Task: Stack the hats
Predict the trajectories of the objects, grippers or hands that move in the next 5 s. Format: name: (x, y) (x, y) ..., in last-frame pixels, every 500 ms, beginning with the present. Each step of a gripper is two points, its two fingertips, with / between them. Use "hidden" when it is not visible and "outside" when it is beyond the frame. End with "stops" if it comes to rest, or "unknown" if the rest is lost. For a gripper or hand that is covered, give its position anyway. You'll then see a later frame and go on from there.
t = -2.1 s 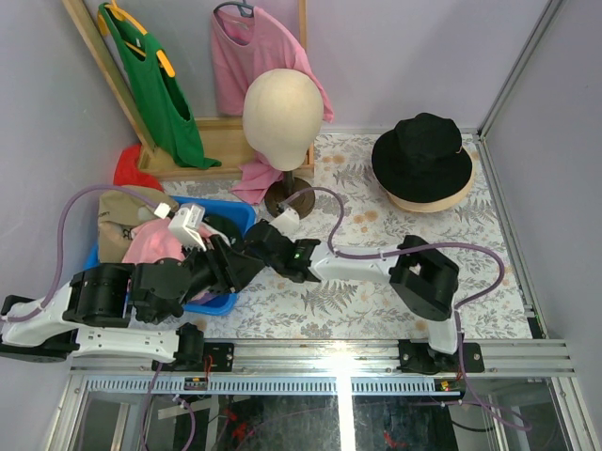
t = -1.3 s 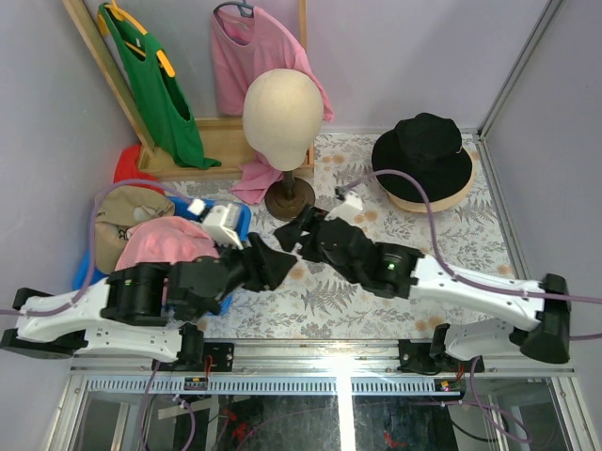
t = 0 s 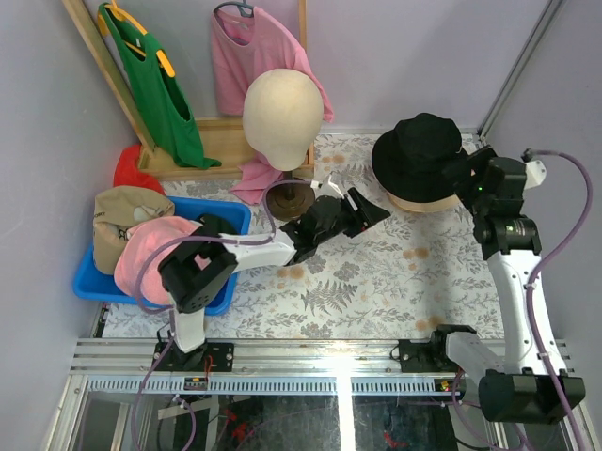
left gripper: (390, 213)/(383, 219) (386, 198)/(376, 209) (384, 183)/(377, 195) (384, 171)/(378, 184) (387, 171)/(379, 182) (384, 178)/(379, 184) (380, 185)/(378, 189) (384, 179)/(381, 184) (391, 169)/(388, 173) (390, 182)/(387, 185) (389, 188)/(386, 190)
right gripper: (444, 172)/(455, 189) (457, 180)/(465, 199) (458, 178)/(463, 197) (460, 176)/(462, 195) (462, 175)/(464, 194) (464, 173)/(463, 189) (464, 172)/(463, 187) (464, 173)/(463, 187) (465, 174)/(464, 187) (462, 174)/(462, 185) (461, 174)/(462, 182)

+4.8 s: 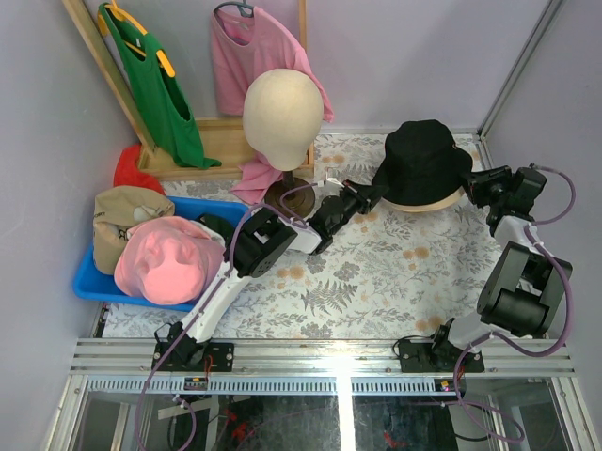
black bucket hat: (422, 164) (421, 165) (416, 173) (411, 187) (396, 208) (394, 212) (393, 215) (396, 215) stops
beige bucket hat: (423, 174) (422, 175) (418, 182) (412, 197) (398, 219) (396, 222) (395, 224) (397, 224) stops
left gripper: (388, 187)/(386, 190) (389, 189)/(387, 192) (384, 197)/(381, 200) (376, 211)/(374, 214) (361, 234)/(358, 238) (360, 236)/(357, 239) (361, 237)/(359, 240) (364, 235)/(358, 240) (361, 226)/(351, 237) (352, 231)/(338, 246) (334, 227)/(321, 242)
right gripper: (461, 174)/(462, 183) (460, 176)/(462, 180) (458, 183)/(460, 187) (453, 199)/(455, 203) (441, 221)/(442, 225) (438, 229)/(440, 233) (436, 234)/(438, 238) (441, 227)/(444, 234) (444, 217)/(450, 227) stops

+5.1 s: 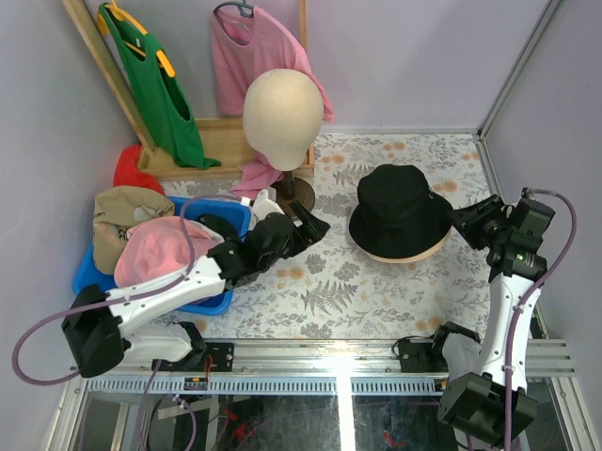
pink bucket hat: (173, 259) (173, 259) (173, 259) (173, 259) (173, 259) (175, 260) (182, 259) (192, 251) (220, 241) (237, 215) (235, 162)
left gripper: (330, 225)/(318, 240) (277, 227)/(264, 241) (250, 231)/(239, 248) (273, 168)/(261, 186) (209, 188)/(196, 201) (194, 223)/(175, 236) (191, 238)/(179, 247) (188, 225)/(183, 232) (199, 229)/(195, 234) (206, 205)/(202, 210) (202, 142)/(199, 148)
right gripper: (447, 213)/(455, 226) (441, 194)/(453, 209) (419, 184)/(426, 197) (416, 191)/(422, 206) (413, 191)/(420, 207) (412, 191)/(419, 207) (412, 193)/(419, 209) (412, 193)/(419, 208) (411, 193)/(420, 207) (414, 189)/(424, 202) (422, 179)/(433, 194)

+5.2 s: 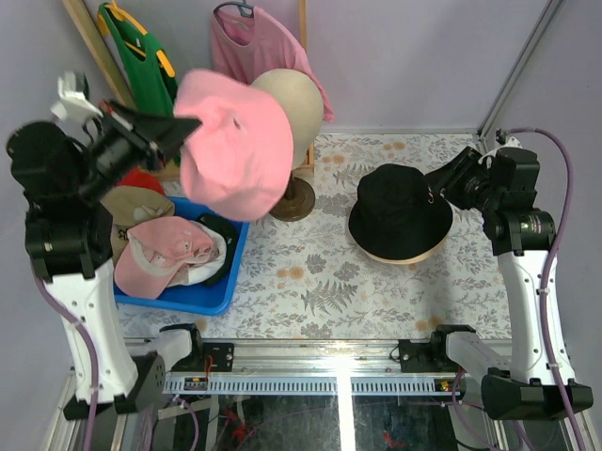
pink bucket hat: (234, 145) (268, 76) (321, 118) (373, 161) (396, 185) (397, 194) (397, 203) stops
mannequin head on stand: (283, 136) (283, 136) (283, 136) (283, 136) (283, 136) (283, 136) (283, 136) (284, 135) (281, 135) (255, 133) (253, 134)
left gripper: (201, 121)/(198, 127) (235, 32)/(231, 38) (299, 81)/(296, 87) (364, 131)/(361, 136) (395, 156)/(392, 160) (401, 162)/(397, 165) (407, 168)/(402, 171) (409, 167)/(405, 171) (405, 166)/(398, 171) (368, 153)/(344, 165) (369, 159)/(346, 170)
right gripper: (424, 176)/(435, 192) (428, 169)/(444, 185) (436, 178)/(448, 194) (445, 188)/(452, 203) (447, 191)/(454, 206) (445, 190)/(454, 205) (443, 189)/(454, 204) (435, 196)/(445, 208) (437, 201)/(441, 207) (439, 204)/(442, 208) (440, 206)/(443, 210)

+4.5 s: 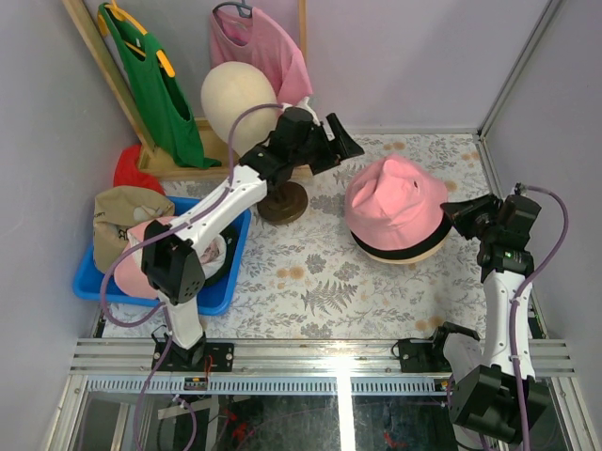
mannequin head on stand: (252, 133) (253, 134) (255, 139) (253, 140) (251, 142) (248, 149) (245, 154) stops
left gripper: (364, 152)/(340, 163) (370, 160)/(346, 171) (372, 185)/(348, 195) (368, 183)/(347, 194) (365, 183)/(346, 196) (362, 187)/(345, 202) (360, 190)/(343, 208) (357, 193)/(340, 212) (351, 188)/(335, 209) (353, 187)/(338, 207) (361, 188)/(346, 205)
right gripper: (439, 204)/(442, 208) (440, 207)/(443, 210) (440, 215)/(443, 219) (441, 218)/(444, 222) (442, 220)/(445, 224) (443, 220)/(446, 224) (444, 220)/(447, 223) (446, 218)/(448, 222) stops

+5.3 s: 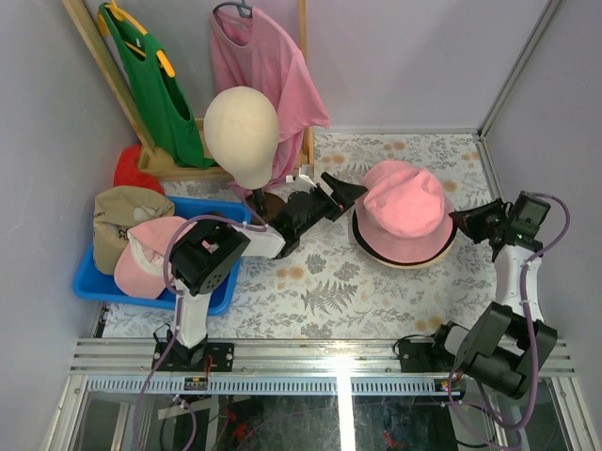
left gripper: (367, 189)/(352, 204) (366, 192)/(354, 203) (362, 196)/(355, 202) (356, 198)/(352, 202) (353, 201)/(350, 204) (356, 205)/(353, 208) (359, 210)/(356, 213) (361, 214)/(359, 217) (363, 215)/(360, 218) (369, 206)/(366, 210) (368, 199)/(365, 204)
right gripper: (449, 213)/(451, 217) (449, 211)/(452, 215) (450, 211)/(453, 215) (452, 211)/(454, 215) (453, 210)/(455, 214) (452, 212)/(454, 216) (451, 216)/(453, 219) (449, 218)/(451, 222) (448, 221)/(450, 225) (443, 231)/(446, 235) (437, 240)/(440, 243)

